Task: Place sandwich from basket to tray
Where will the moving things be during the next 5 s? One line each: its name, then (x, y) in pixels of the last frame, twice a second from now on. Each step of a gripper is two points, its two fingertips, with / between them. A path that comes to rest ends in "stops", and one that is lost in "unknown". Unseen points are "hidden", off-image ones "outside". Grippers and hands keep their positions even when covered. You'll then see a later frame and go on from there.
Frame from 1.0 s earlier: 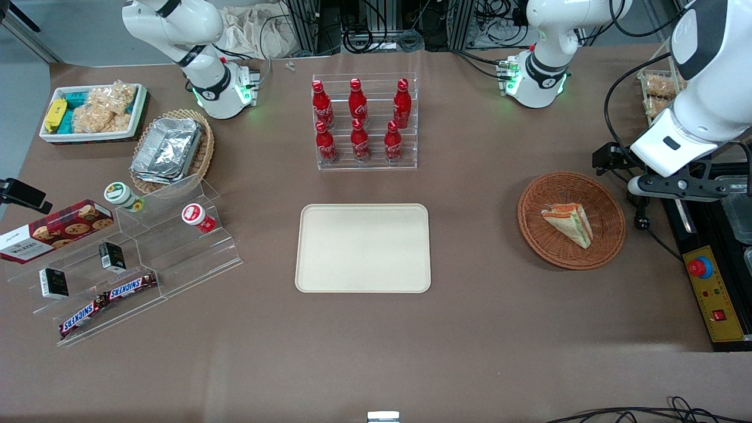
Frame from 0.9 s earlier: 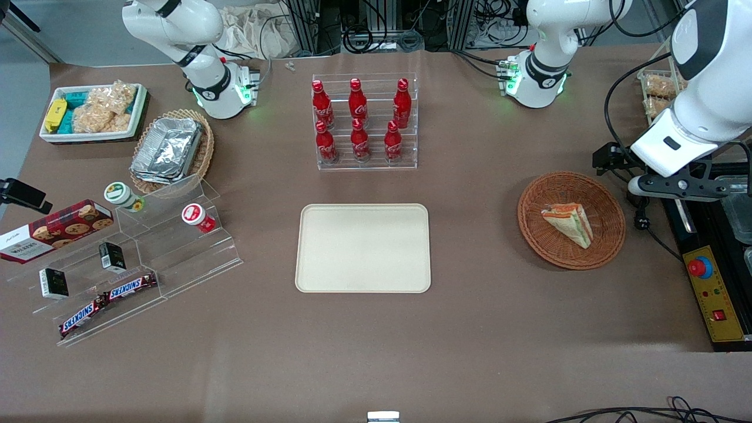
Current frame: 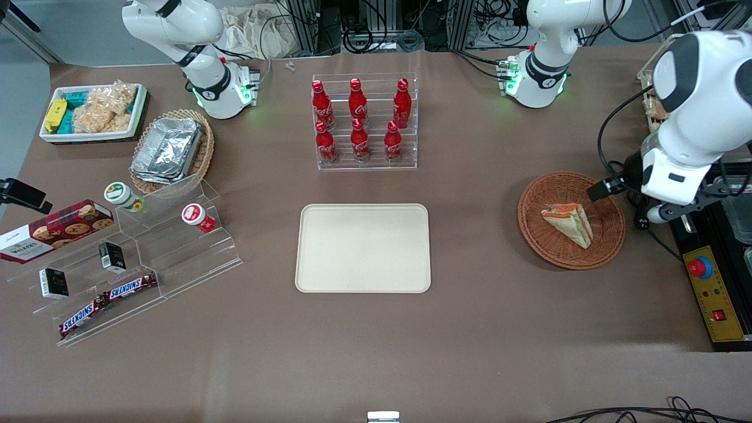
wrapped triangular sandwich: (570, 223) (570, 223) (570, 223) (570, 223) (570, 223) (570, 223) (600, 207) (628, 190) (548, 200) (495, 208) hidden
gripper: (596, 204)/(632, 189) (582, 226)/(598, 198) (579, 235)/(591, 206) (573, 230)/(583, 203) (572, 229)/(580, 205) (573, 225)/(576, 215) (592, 212)/(596, 206) (626, 184)/(633, 180) (544, 188)/(553, 186) (479, 201)/(487, 200) (422, 226)/(428, 225)

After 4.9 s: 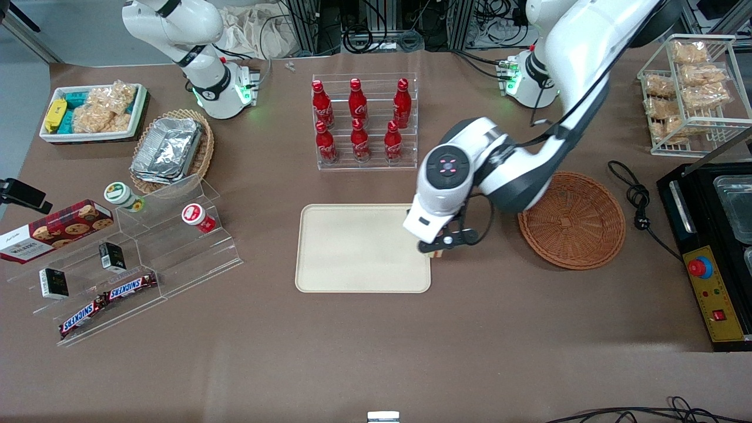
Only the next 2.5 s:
gripper: (432, 224)/(438, 222) (408, 238)/(413, 237) (403, 243)/(413, 241) (396, 254)/(427, 247) (434, 262)/(470, 249) (509, 234)/(551, 227)

